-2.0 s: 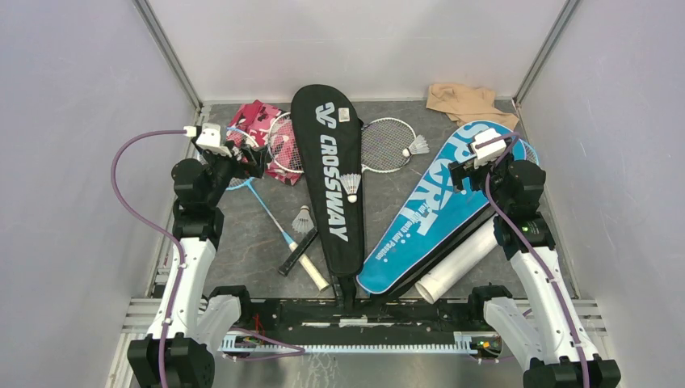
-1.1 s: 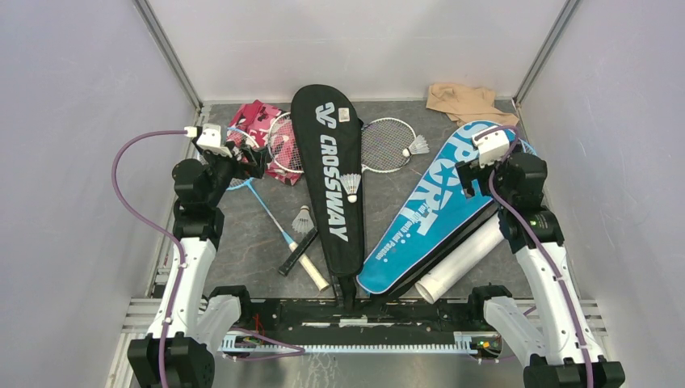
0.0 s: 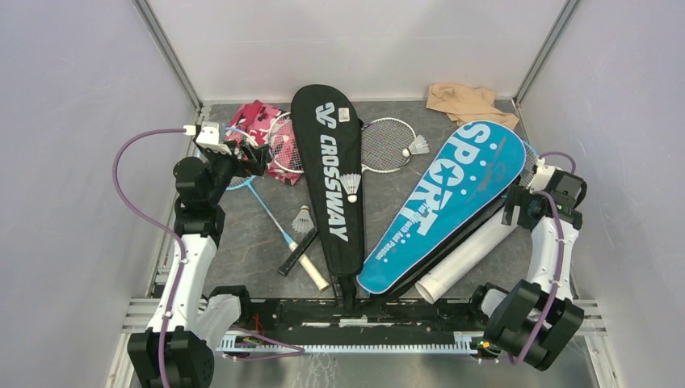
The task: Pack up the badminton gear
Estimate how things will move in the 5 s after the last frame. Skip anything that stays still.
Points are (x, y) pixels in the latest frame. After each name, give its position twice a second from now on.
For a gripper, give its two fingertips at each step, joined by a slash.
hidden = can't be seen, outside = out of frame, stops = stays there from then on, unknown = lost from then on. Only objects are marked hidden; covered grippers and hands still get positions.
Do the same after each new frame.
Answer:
white shuttlecock tube: (469, 254) (470, 257) (471, 260) (475, 260) (489, 256) (484, 251) (482, 251) (483, 252) (480, 256) (471, 238) (449, 211)
clear plastic tube lid: (425, 293) (427, 297) (428, 301) (433, 301) (452, 300) (450, 294) (448, 293) (448, 293) (438, 289) (424, 260) (399, 226)
robot's left gripper: (237, 141)/(266, 144) (239, 142)/(267, 145) (239, 142)/(268, 145) (240, 142)/(268, 145) (240, 141)/(269, 145) (241, 142)/(270, 146) (245, 144)/(272, 148) (247, 146)/(274, 149) (248, 148)/(274, 150) (248, 149)/(275, 152) (291, 145)/(312, 163)
robot's right gripper: (507, 218)/(541, 223) (493, 219)/(521, 229) (486, 222)/(512, 232) (489, 218)/(517, 226) (499, 206)/(528, 204) (507, 211)/(530, 189) (513, 235)/(511, 203) (505, 241)/(495, 211) (496, 258)/(482, 231) (491, 241)/(481, 219) (463, 218)/(457, 193)

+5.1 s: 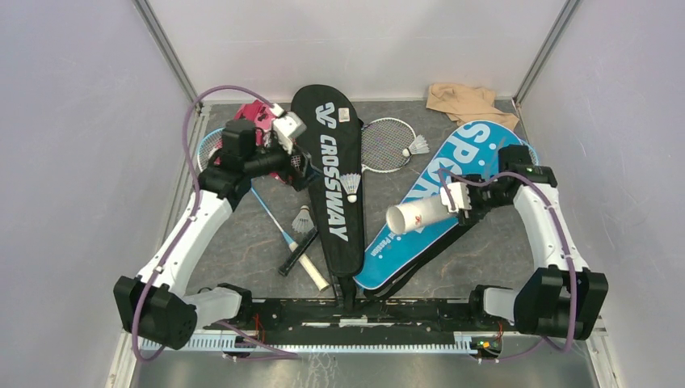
white shuttlecock tube: (445, 207) (418, 191) (405, 184) (405, 186) (407, 192) (407, 188) (413, 179) (417, 173) (415, 179) (406, 185) (404, 191)
clear plastic tube lid: (395, 221) (364, 189) (348, 170) (348, 171) (347, 182) (348, 193) hidden hidden (278, 203) stops
robot's left gripper: (303, 152)/(322, 172) (333, 165)/(343, 192) (341, 175)/(344, 195) (348, 179)/(349, 195) (348, 195)/(348, 195) (336, 195)/(336, 195) (305, 192)/(305, 192) (283, 207)/(283, 207) (277, 200)/(284, 211) (300, 155)/(310, 175) (336, 167)/(339, 187)
robot's right gripper: (455, 214)/(451, 190) (412, 196)/(415, 172) (406, 199)/(411, 176) (406, 201)/(410, 178) (408, 205)/(410, 182) (419, 204)/(418, 181) (420, 189)/(428, 168) (418, 186)/(428, 166) (415, 194)/(424, 174) (407, 201)/(412, 180) (404, 206)/(407, 185)

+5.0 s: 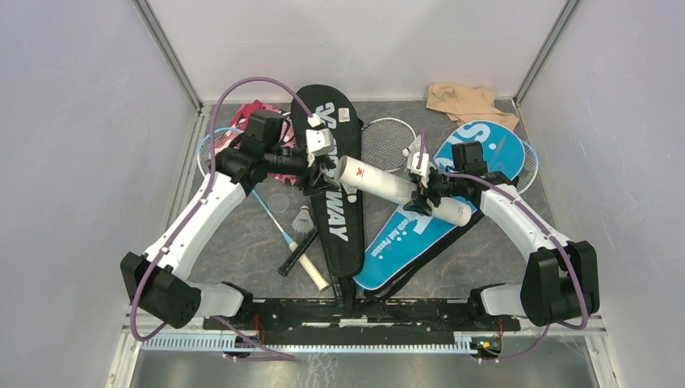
white shuttlecock tube: (404, 191) (403, 192) (405, 191) (408, 192) (417, 189) (440, 183) (444, 193) (446, 195) (446, 199) (439, 201) (430, 200)
white shuttlecock: (351, 187) (351, 187) (351, 187) (351, 187) (351, 187) (351, 187) (351, 187) (350, 186) (342, 179) (350, 161) (367, 165)
robot's left gripper: (336, 167)/(339, 187) (350, 184)/(350, 185) (353, 187)/(353, 187) (356, 188)/(356, 188) (355, 182)/(356, 194) (338, 156)/(348, 179) (348, 165)/(356, 179) (348, 180)/(351, 186) (343, 182)/(343, 182) (345, 162)/(345, 162) (367, 168)/(367, 168)
robot's right gripper: (404, 206)/(407, 185) (403, 208)/(406, 187) (398, 209)/(401, 184) (390, 206)/(391, 181) (397, 204)/(398, 181) (422, 191)/(429, 170) (425, 200)/(433, 180) (427, 202)/(435, 182) (427, 206)/(435, 186) (422, 211)/(426, 191) (414, 211)/(417, 190)

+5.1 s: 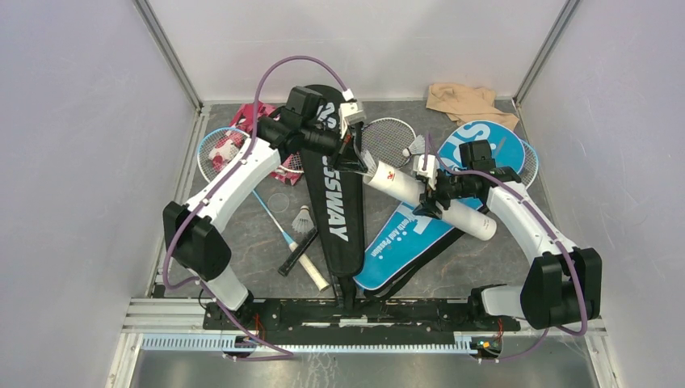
white shuttlecock: (303, 220) (303, 220) (303, 220) (303, 220) (303, 220) (303, 220) (302, 218) (301, 208) (317, 190) (343, 194) (351, 191)
robot's left gripper: (368, 170)/(368, 170) (372, 173)/(373, 183) (363, 171)/(364, 186) (350, 166)/(355, 188) (288, 188)/(301, 211) (284, 201)/(295, 222) (294, 204)/(300, 217) (295, 197)/(295, 197) (315, 178)/(315, 178) (345, 189)/(345, 189) (350, 174)/(355, 187)
robot's right gripper: (413, 211)/(416, 190) (409, 212)/(411, 191) (410, 211)/(413, 191) (410, 206)/(414, 186) (411, 197)/(418, 178) (410, 198)/(417, 179) (410, 199)/(417, 180) (411, 203)/(417, 184) (411, 215)/(413, 194) (406, 222)/(405, 201) (404, 223)/(402, 202)

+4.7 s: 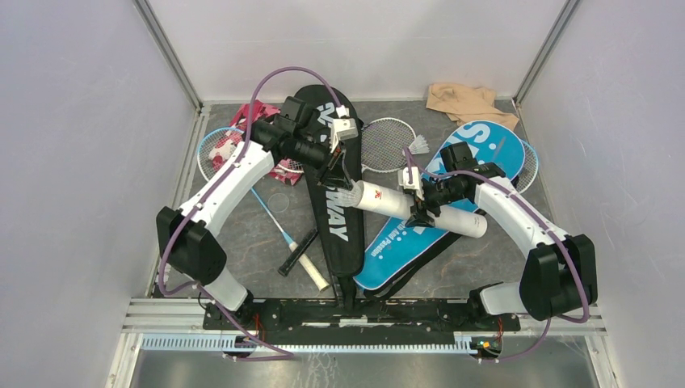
white shuttlecock tube: (418, 209) (419, 207) (420, 207) (422, 207) (434, 199) (447, 193) (455, 183) (459, 176) stops
white shuttlecock: (348, 194) (353, 188) (355, 185) (360, 183) (365, 168) (383, 147) (410, 129) (420, 120) (424, 115) stops
robot's left gripper: (352, 185)/(353, 188) (345, 168)/(351, 186) (343, 178)/(345, 201) (372, 200)/(370, 220) (362, 177)/(363, 204) (350, 138)/(360, 163) (366, 123)/(376, 144) (381, 111)/(395, 125) (413, 127)/(428, 143) (412, 138)/(426, 156) (414, 145)/(421, 154)
robot's right gripper: (405, 224)/(403, 202) (403, 222)/(402, 200) (404, 220)/(403, 199) (404, 221)/(404, 200) (414, 210)/(417, 189) (427, 198)/(434, 179) (436, 193)/(445, 176) (441, 175)/(449, 155) (445, 172)/(456, 152) (445, 175)/(456, 155) (445, 180)/(455, 161)

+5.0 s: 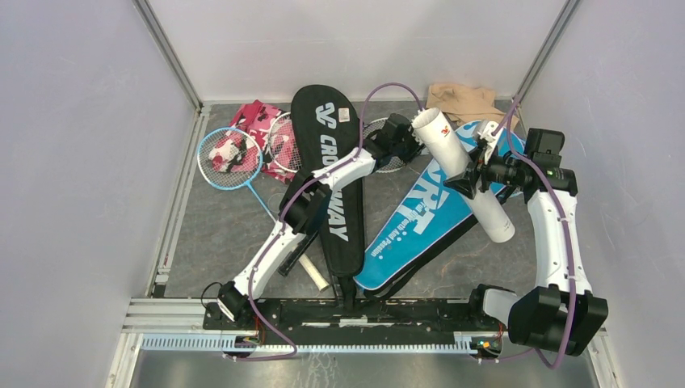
white shuttlecock tube: (463, 175) (463, 176) (463, 175) (455, 173) (453, 173) (454, 175) (454, 177) (454, 178) (444, 180) (429, 182) (421, 182)
white shuttlecock: (425, 118) (425, 120) (423, 119) (418, 118) (417, 117) (417, 119) (415, 122) (414, 124) (399, 133) (377, 144) (370, 146)
white shuttlecock: (416, 147) (407, 148) hidden hidden (331, 200) (329, 206) (326, 210) (326, 206) (326, 174) (334, 134) (356, 130)
robot's left gripper: (415, 146)/(421, 153) (409, 151)/(411, 154) (347, 163)/(350, 166) (328, 199)/(334, 207) (339, 184)/(345, 207) (353, 200)/(348, 214) (340, 208)/(336, 214) (333, 210)/(333, 210) (339, 175)/(339, 175) (339, 121)/(339, 121) (359, 122)/(359, 122)
robot's right gripper: (444, 180)/(454, 162) (445, 182)/(455, 163) (444, 181)/(453, 163) (436, 179)/(445, 161) (435, 177)/(444, 161) (435, 180)/(444, 163) (435, 181)/(444, 165) (435, 182)/(444, 165) (427, 186)/(435, 168) (410, 191)/(415, 172) (404, 192)/(407, 173)

